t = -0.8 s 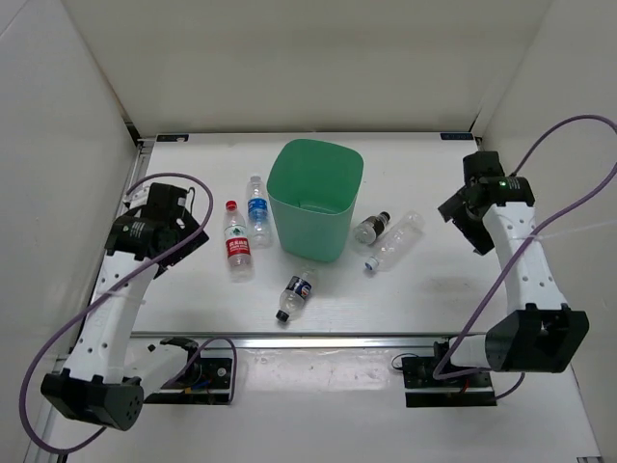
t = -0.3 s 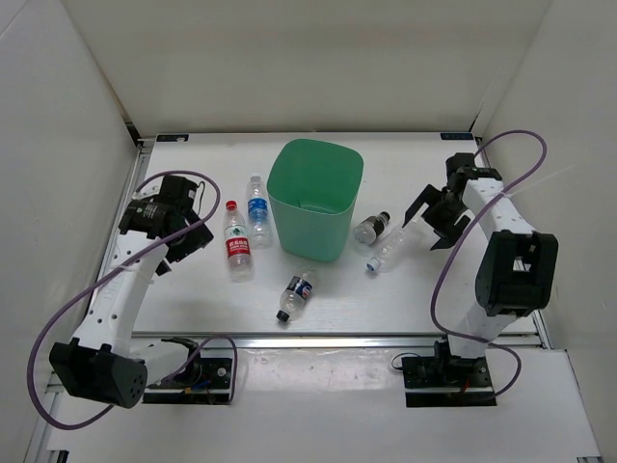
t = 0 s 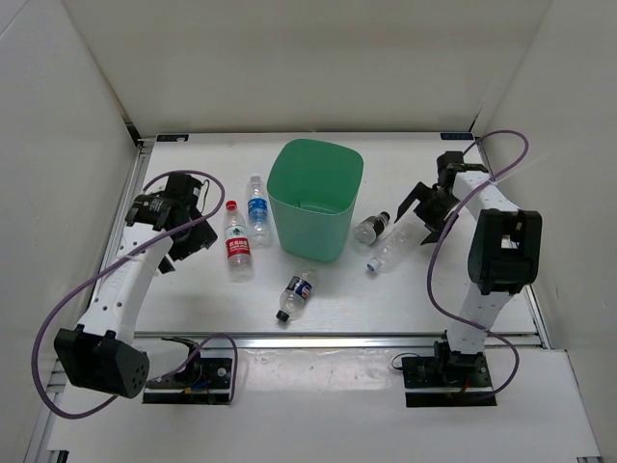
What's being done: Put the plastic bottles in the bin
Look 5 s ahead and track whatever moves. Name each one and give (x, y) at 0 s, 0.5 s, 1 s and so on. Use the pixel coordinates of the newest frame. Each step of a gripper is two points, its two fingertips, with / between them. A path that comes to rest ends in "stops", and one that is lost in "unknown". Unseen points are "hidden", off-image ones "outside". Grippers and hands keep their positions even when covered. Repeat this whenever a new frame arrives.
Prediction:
clear unlabelled bottle: (395, 242) (412, 197) (365, 137) (319, 195) hidden hidden hidden hidden (300, 207) (303, 199) (306, 195)
red-label bottle: (237, 242) (237, 242) (237, 242) (237, 242) (237, 242) (226, 199) (276, 168) (338, 194) hidden (302, 217) (302, 216)
small black-label bottle: (371, 229) (371, 229) (371, 229) (371, 229) (371, 229) (371, 229) (371, 229) (371, 229) (371, 229) (383, 171) (352, 184)
robot's left gripper: (174, 267)/(205, 247) (177, 265)/(209, 247) (184, 262)/(215, 245) (190, 247)/(220, 229) (214, 243)/(242, 230) (217, 241)/(235, 233) (239, 118)/(259, 105) (294, 161)/(328, 154) (187, 181)/(222, 162) (176, 234)/(208, 214) (192, 237)/(221, 217)
robot's right gripper: (397, 223)/(422, 243) (412, 234)/(427, 245) (374, 85)/(391, 95) (334, 136)/(368, 142) (356, 136)/(393, 142) (358, 140)/(394, 145) (373, 155)/(404, 170) (386, 186)/(411, 208) (359, 217)/(382, 238) (371, 215)/(387, 229) (325, 115)/(357, 130)

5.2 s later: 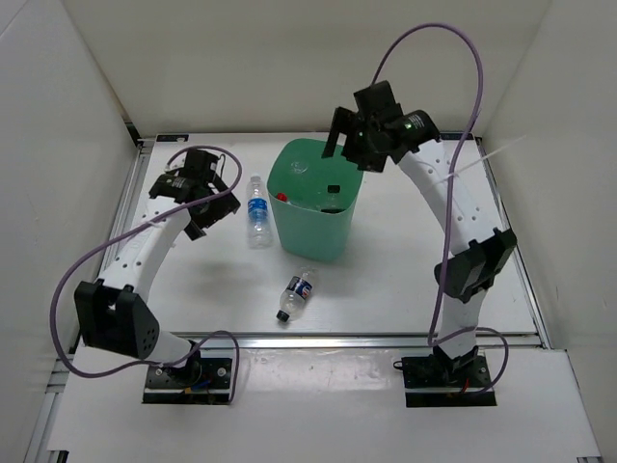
small black-label bottle: (332, 204) (344, 204) (343, 205) (341, 205) (341, 207) (341, 207) (335, 200) (333, 199) (332, 198) hidden hidden
blue-label water bottle: (257, 212) (257, 210) (258, 214) (265, 109) (341, 191) (341, 190) (334, 183) (332, 182) stops
small Pepsi bottle: (296, 294) (296, 294) (296, 294) (296, 294) (296, 294) (296, 294) (296, 294) (304, 298) (313, 279) (324, 190) (328, 180)
robot's left gripper: (205, 232)/(232, 212) (244, 215)/(269, 201) (254, 225)/(270, 216) (264, 116)/(285, 104) (301, 169)/(336, 162) (171, 197)/(203, 172) (165, 258)/(194, 232) (166, 263)/(195, 236) (165, 267)/(193, 239) (167, 274)/(195, 247) (169, 272)/(197, 246)
robot's right gripper: (325, 155)/(359, 166) (358, 147)/(393, 158) (368, 156)/(401, 169) (368, 164)/(400, 178) (387, 172)/(418, 189) (336, 278)/(362, 289) (303, 266)/(332, 277) (295, 274)/(321, 287) (315, 275)/(333, 287) (338, 135)/(359, 148) (340, 136)/(370, 148)

